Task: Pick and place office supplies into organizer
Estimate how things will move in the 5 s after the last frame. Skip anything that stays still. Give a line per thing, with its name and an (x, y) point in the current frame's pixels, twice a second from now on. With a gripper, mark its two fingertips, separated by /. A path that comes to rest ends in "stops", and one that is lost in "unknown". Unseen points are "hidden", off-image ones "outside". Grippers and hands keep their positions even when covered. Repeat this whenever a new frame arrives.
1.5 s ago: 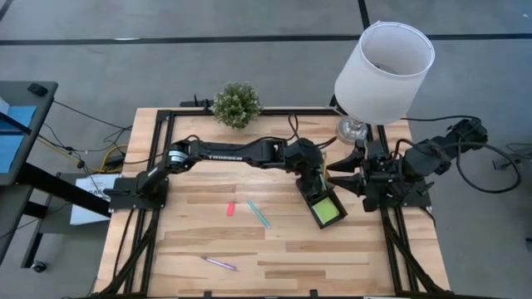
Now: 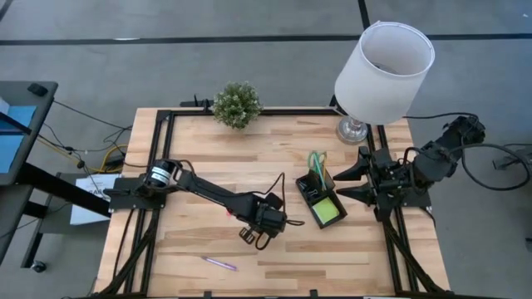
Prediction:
teal pen: hidden hidden (288, 202) (290, 200) (292, 198) (293, 196) (294, 197) (296, 199) (296, 199) (298, 203) (299, 204)
robot's left gripper: (268, 220)/(265, 223) (266, 222)/(263, 226) (272, 223)/(272, 223) (316, 181)/(316, 181) (293, 193)/(292, 197) (288, 180)/(286, 186) (291, 183)/(289, 189) (289, 196)/(287, 202) (287, 195)/(286, 201) (286, 210)/(285, 212) (288, 205)/(286, 211)
robot's right gripper: (336, 190)/(333, 179) (333, 189)/(330, 178) (330, 184)/(329, 173) (342, 192)/(337, 180) (346, 201)/(340, 188) (343, 199)/(338, 186) (332, 178)/(329, 167) (331, 178)/(329, 166) (333, 183)/(330, 171) stops

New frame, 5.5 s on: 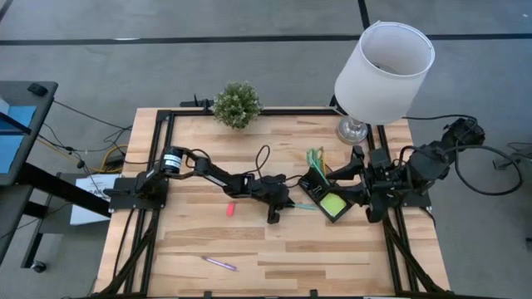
teal pen: (300, 205) (308, 192) (316, 180) (321, 172) hidden hidden hidden (325, 173) stops
yellow pencil: (323, 164) (324, 164) (324, 164) (327, 166) (334, 172) (339, 177) stops
robot's left gripper: (288, 206)/(288, 207) (294, 197)/(294, 198) (307, 149)/(306, 150) (313, 155)/(313, 155) (316, 165)/(316, 165) (317, 168)/(316, 168) (319, 166)/(316, 167) (325, 149)/(323, 152) (257, 161)/(259, 165) (245, 201)/(247, 206) (273, 208)/(275, 212)
robot's right gripper: (329, 189)/(326, 177) (330, 188)/(327, 176) (335, 198)/(331, 185) (340, 206)/(335, 193) (340, 206)/(335, 193) (340, 207)/(335, 193) (340, 207)/(335, 193) (341, 205)/(336, 192) (344, 191)/(339, 177) (335, 180)/(332, 166) (332, 182)/(329, 168)

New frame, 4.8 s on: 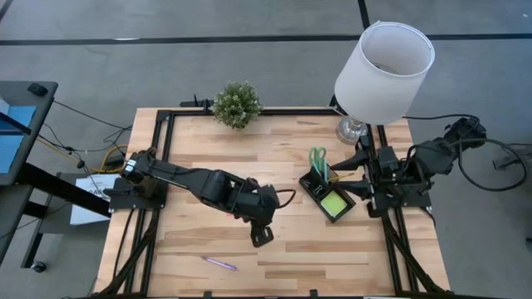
purple pen: (219, 263) (219, 263) (219, 263) (219, 263) (219, 263) (219, 263) hidden hidden (213, 274) stops
robot's left gripper: (270, 216)/(271, 221) (280, 201)/(282, 205) (279, 190)/(284, 201) (248, 185)/(259, 191) (235, 201)/(242, 205) (234, 203)/(240, 207) (233, 207)/(240, 211) (230, 203)/(237, 207) (234, 207)/(239, 210) (227, 210)/(232, 213) (225, 207)/(234, 212)

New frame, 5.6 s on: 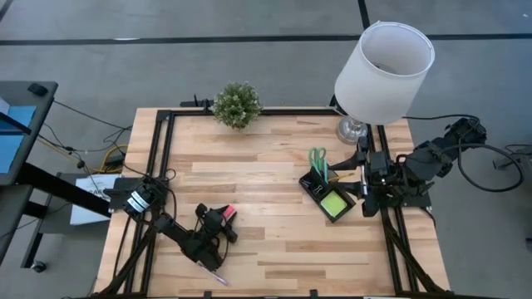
pink eraser: (228, 212) (227, 213) (236, 208) (283, 185) hidden hidden hidden hidden (308, 181) stops
robot's left gripper: (229, 208)/(236, 214) (229, 210)/(233, 213) (238, 206)/(240, 207) (289, 177)/(291, 180) (320, 191)/(320, 194) (314, 183)/(314, 186) (314, 180)/(314, 187) (305, 184)/(304, 193) (270, 173)/(269, 183) (242, 173)/(243, 185) (223, 194)/(223, 205)

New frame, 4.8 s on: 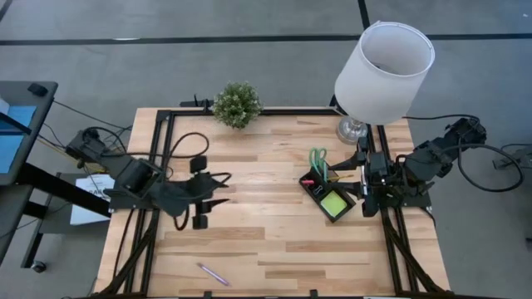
purple pen: (213, 274) (213, 274) (213, 274) (213, 274) (213, 274) (213, 274) (213, 274) (213, 274) (219, 269) (231, 255) (258, 230)
robot's left gripper: (230, 186)/(230, 198) (213, 221)/(209, 231) (204, 242)/(198, 251) (214, 255)/(208, 264) (219, 272)/(212, 280) (218, 270)/(212, 278) (219, 270)/(214, 279) (219, 274)/(214, 283) (221, 271)/(217, 276) (223, 270)/(222, 271) (260, 231)/(260, 232)

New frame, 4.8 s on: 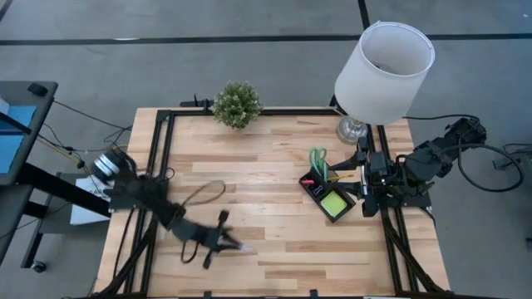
purple pen: (238, 247) (288, 204) hidden hidden hidden hidden hidden hidden hidden (325, 173) (325, 173)
robot's left gripper: (241, 249)/(241, 250) (287, 202)/(286, 203) (317, 161)/(316, 161) (315, 155)/(314, 156) (318, 167)/(317, 168) (319, 166)/(318, 166) (321, 164)/(317, 165) (325, 167)/(321, 168) (328, 156)/(325, 161) (266, 144)/(264, 152) (155, 116)/(157, 124)
robot's right gripper: (329, 183)/(328, 169) (329, 182)/(328, 169) (329, 182)/(328, 169) (329, 183)/(328, 169) (329, 183)/(328, 169) (329, 183)/(328, 169) (329, 183)/(328, 169) (329, 183)/(328, 169) (329, 183)/(328, 169) (327, 180)/(327, 166) (327, 169)/(327, 157)

